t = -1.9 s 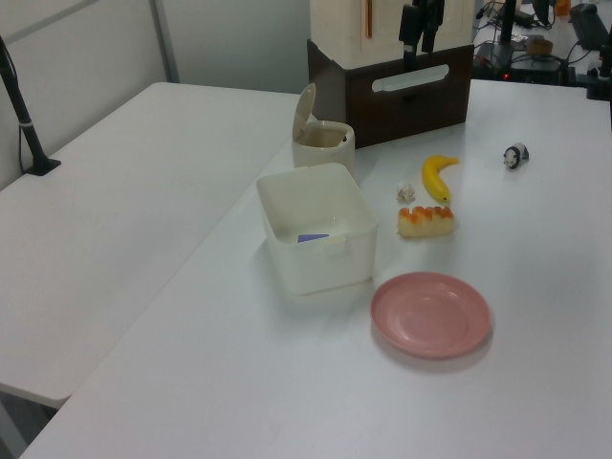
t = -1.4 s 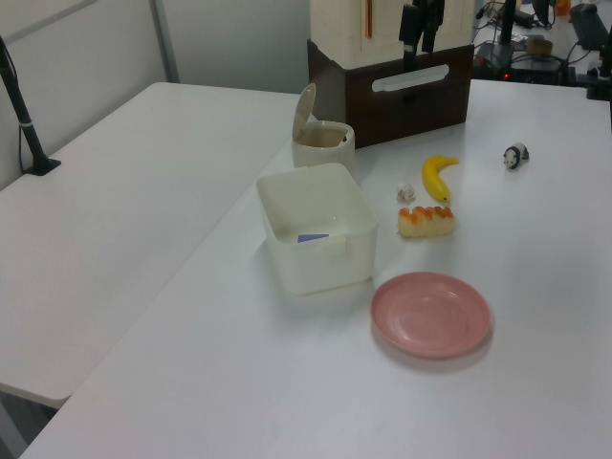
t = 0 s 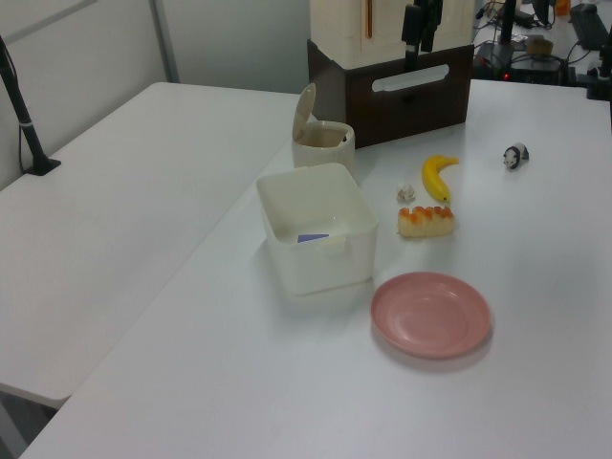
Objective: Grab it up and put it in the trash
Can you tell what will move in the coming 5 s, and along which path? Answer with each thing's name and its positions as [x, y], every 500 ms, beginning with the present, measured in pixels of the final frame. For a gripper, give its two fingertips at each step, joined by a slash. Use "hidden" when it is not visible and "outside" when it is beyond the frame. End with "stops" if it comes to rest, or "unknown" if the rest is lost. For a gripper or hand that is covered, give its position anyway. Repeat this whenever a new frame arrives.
crumpled white paper ball: [405, 193] [405, 193] [405, 193] [405, 193] [405, 193] [405, 193] [405, 193] [406, 193] [406, 192] [402, 186] [386, 150]
gripper: [426, 52]/[411, 65] [426, 52]/[411, 65] [425, 52]/[411, 65] [421, 57]/[407, 70] [418, 104]/[407, 121] [420, 142]/[410, 161] [415, 159]/[405, 179] [411, 172]/[403, 193] [411, 182]/[405, 198] [405, 184]/[404, 188] [385, 137]/[383, 140]

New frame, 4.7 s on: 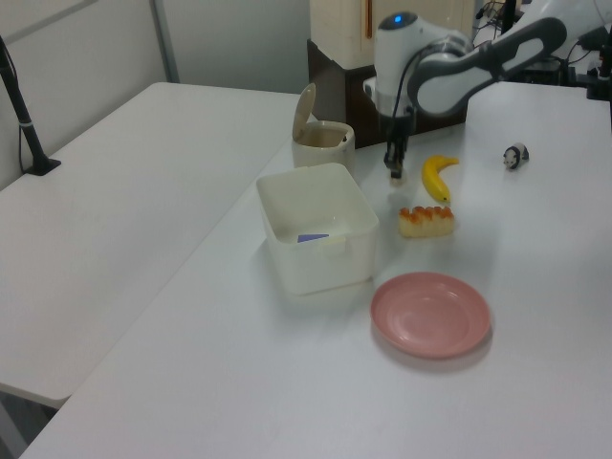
crumpled white paper ball: [397, 178] [379, 131] [351, 106] [332, 119] [326, 129] hidden hidden hidden hidden hidden hidden
gripper: [397, 172]/[396, 175] [379, 123]/[377, 125] [352, 101]/[349, 102] [336, 116]/[332, 117] [331, 124]/[323, 128] [342, 114]/[320, 128] [391, 98]/[380, 115] [423, 58]/[409, 74] [423, 54]/[409, 67] [426, 52]/[409, 64] [419, 46]/[402, 57]

